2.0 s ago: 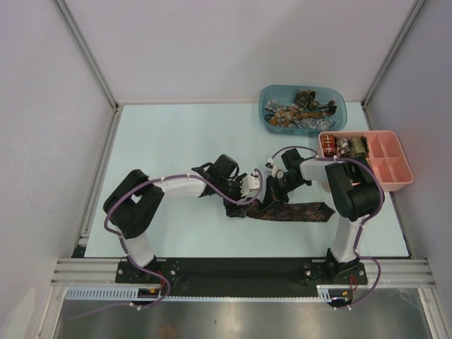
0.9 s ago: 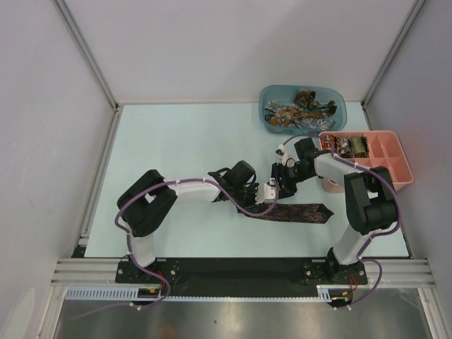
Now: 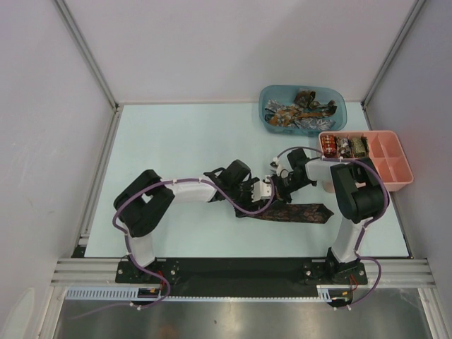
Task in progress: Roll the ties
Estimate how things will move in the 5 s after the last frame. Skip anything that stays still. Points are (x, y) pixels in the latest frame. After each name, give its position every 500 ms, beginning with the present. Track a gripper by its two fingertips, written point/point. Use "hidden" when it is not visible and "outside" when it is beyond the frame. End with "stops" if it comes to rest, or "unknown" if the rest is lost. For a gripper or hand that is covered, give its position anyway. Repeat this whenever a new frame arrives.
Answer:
dark patterned tie: (288, 212) (291, 213) (288, 213) (279, 209) (279, 209) (279, 209) (279, 209) (279, 209) (279, 210) (279, 206) (278, 202)
robot's left gripper: (252, 199)/(253, 215) (256, 198)/(257, 218) (257, 206)/(257, 213) (245, 204)/(246, 212) stops
robot's right gripper: (263, 208)/(263, 208) (268, 211)/(268, 211) (262, 210)/(262, 210) (253, 207)/(254, 207) (272, 203)/(275, 204) (274, 205)/(277, 206) (275, 197)/(281, 197) (287, 198)/(295, 192) (294, 206)/(296, 204) (293, 192)/(293, 192) (286, 184)/(288, 183)

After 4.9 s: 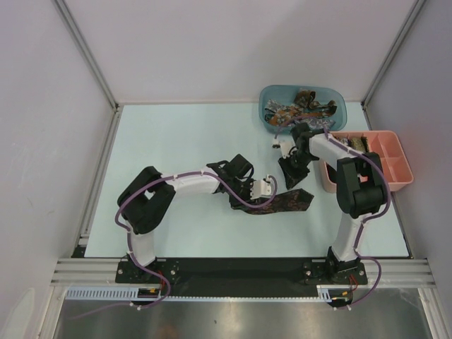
dark patterned tie: (278, 202) (278, 202) (278, 202) (278, 202) (280, 204) (284, 208) stops
robot's left gripper: (246, 201)/(246, 209) (246, 201)/(246, 209) (246, 201)/(246, 209) (246, 201)/(246, 209) (244, 194)/(246, 211) (254, 191)/(257, 209) (262, 204)/(263, 211) stops
robot's right gripper: (288, 188)/(290, 187) (265, 191)/(269, 194) (252, 194)/(256, 196) (253, 198)/(253, 198) (259, 201)/(259, 201) (268, 206)/(268, 206) (268, 206)/(268, 206) (274, 200)/(280, 202) (293, 211)/(298, 210) (298, 215)/(303, 213) (300, 217)/(300, 217)

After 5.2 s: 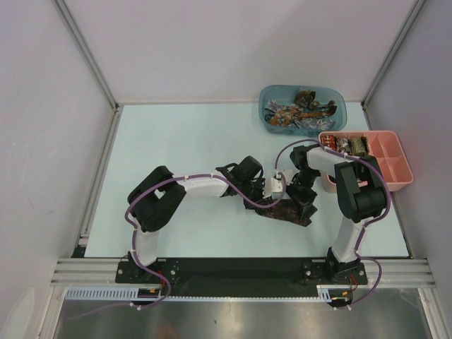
dark patterned tie: (285, 210) (283, 205) (284, 208) (285, 210) (285, 211) (284, 211) (285, 208) (284, 207) (283, 206) (281, 206) (277, 205)
robot's left gripper: (262, 204)/(262, 209) (262, 204)/(262, 209) (262, 204)/(262, 209) (262, 204)/(262, 209) (262, 204)/(262, 209) (262, 204)/(262, 209) (262, 204)/(262, 209) (259, 203)/(260, 208) (259, 201)/(259, 205) (256, 202)/(256, 206) (253, 203)/(252, 207)
robot's right gripper: (301, 216)/(301, 216) (298, 205)/(298, 205) (301, 213)/(302, 213) (304, 217)/(304, 216) (305, 222)/(308, 220) (306, 224)/(307, 223) (303, 210)/(303, 210) (303, 209)/(303, 209) (304, 210)/(304, 210) (302, 206)/(302, 206) (299, 202)/(299, 202)

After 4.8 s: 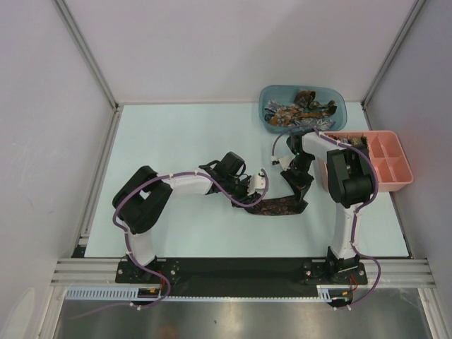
dark patterned tie: (278, 206) (277, 205) (277, 205) (277, 205) (277, 205) (280, 205) (282, 205) (284, 205) (284, 205) stops
robot's left gripper: (253, 203)/(253, 207) (252, 203)/(252, 207) (253, 202)/(253, 207) (253, 202)/(253, 207) (253, 202)/(253, 207) (253, 198)/(254, 211) (258, 194)/(259, 215) (265, 197)/(268, 212) (267, 202)/(268, 208) (267, 202)/(268, 208) (267, 197)/(268, 212)
robot's right gripper: (300, 201)/(300, 201) (296, 200)/(299, 199) (276, 193)/(280, 195) (261, 193)/(265, 196) (259, 200)/(260, 200) (265, 202)/(265, 202) (275, 205)/(275, 205) (275, 206)/(275, 206) (279, 198)/(282, 199) (276, 197)/(279, 198) (284, 203)/(284, 203)

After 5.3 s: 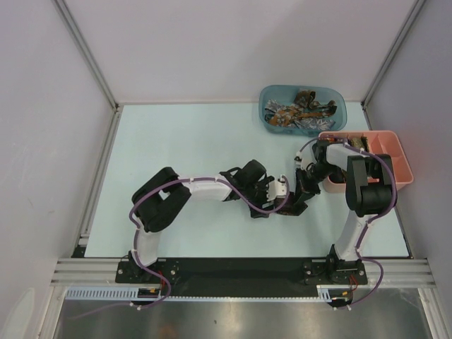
dark patterned tie: (290, 205) (291, 205) (291, 205) (290, 205) (290, 205) (288, 204) (285, 203) (283, 203) (282, 203) (280, 203) (296, 186)
robot's left gripper: (267, 198)/(269, 216) (276, 192)/(277, 214) (288, 187)/(289, 209) (284, 203)/(284, 209) (284, 203)/(283, 209) (283, 203)/(282, 209) (282, 202)/(281, 209) (280, 202)/(280, 208) (280, 202)/(280, 208) (278, 198)/(278, 211) (266, 183)/(268, 204)
robot's right gripper: (293, 204)/(293, 204) (296, 204)/(296, 204) (293, 205)/(293, 205) (292, 202)/(292, 202) (293, 193)/(307, 201) (284, 200)/(300, 205) (282, 197)/(297, 200) (280, 196)/(292, 199) (279, 198)/(284, 201) (282, 200)/(282, 200) (287, 191)/(287, 191)

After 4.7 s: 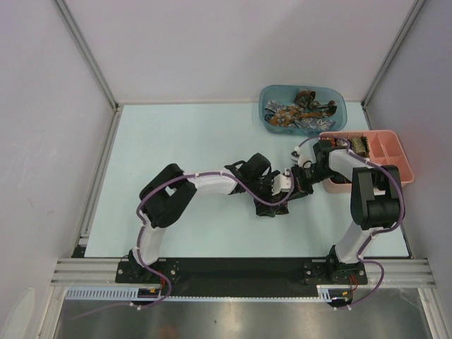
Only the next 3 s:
dark patterned tie: (279, 202) (313, 171) (347, 158) (361, 166) (366, 170) stops
robot's left gripper: (274, 195)/(275, 215) (260, 172)/(263, 195) (252, 179)/(255, 201) (245, 181)/(249, 203) (243, 181)/(247, 202) (242, 181)/(246, 201) (229, 167)/(237, 185)
robot's right gripper: (283, 200)/(283, 200) (303, 169)/(303, 169) (372, 154)/(372, 154) (377, 162)/(377, 162) (373, 170)/(373, 170) (366, 173)/(366, 173) (358, 144)/(375, 143)

